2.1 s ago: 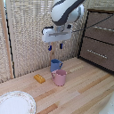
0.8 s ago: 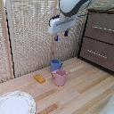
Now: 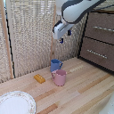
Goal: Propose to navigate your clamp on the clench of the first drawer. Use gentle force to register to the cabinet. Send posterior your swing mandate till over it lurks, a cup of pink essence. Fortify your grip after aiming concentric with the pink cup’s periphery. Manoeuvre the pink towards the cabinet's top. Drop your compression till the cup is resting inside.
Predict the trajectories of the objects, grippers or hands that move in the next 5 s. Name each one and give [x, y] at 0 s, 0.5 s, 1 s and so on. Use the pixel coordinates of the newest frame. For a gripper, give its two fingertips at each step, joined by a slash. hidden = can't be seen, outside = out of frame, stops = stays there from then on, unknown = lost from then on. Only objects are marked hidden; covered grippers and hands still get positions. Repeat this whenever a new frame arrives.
gripper: [69, 35]/[62, 41] [68, 34]/[62, 41] [69, 33]/[63, 42] [71, 29]/[66, 39] [75, 25]/[71, 36] [80, 21]/[76, 33] [87, 20]/[83, 32] [91, 22]/[86, 34] [96, 23]/[91, 34] [100, 23]/[96, 34] [108, 25]/[103, 35]

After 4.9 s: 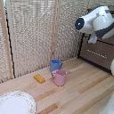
brown fabric drawer: [102, 27] [102, 27] [102, 27] [102, 27] [101, 28] [99, 30] [97, 31] stops
gripper: [106, 25]/[102, 35] [109, 25]/[104, 36] [106, 27]/[102, 36] [105, 28]/[104, 30] [101, 29]/[100, 30] [96, 30]/[95, 32] [94, 33]/[93, 34] [95, 26]/[91, 32] [96, 24]/[90, 34] [93, 30]/[86, 40] [91, 35]/[83, 44]

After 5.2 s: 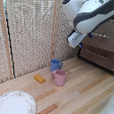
pink cup: [60, 78] [60, 78] [60, 78] [60, 78] [60, 78] [59, 78] [58, 77] [59, 78] [59, 78] [57, 72] [55, 64]
gripper: [90, 38]/[82, 46] [85, 43]/[77, 50] [79, 50]/[70, 56] [75, 58]/[67, 64] [74, 67]/[66, 72] [69, 73]/[61, 78] [67, 73]/[59, 77] [65, 74]/[61, 76] [64, 75]/[63, 75] [62, 69]/[61, 70] [60, 62]/[59, 62]

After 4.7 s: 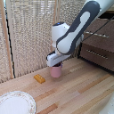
pink cup: [56, 69] [55, 61] [57, 50] [59, 39] [62, 29] [63, 22] [65, 15] [70, 8] [77, 1] [89, 1] [98, 2]
gripper: [60, 66]/[60, 67] [60, 58]/[59, 58] [63, 48]/[62, 48] [66, 37]/[66, 37] [68, 27]/[68, 28] [68, 24]/[68, 24] [70, 17]/[69, 17] [76, 3]/[76, 3] outside outside outside

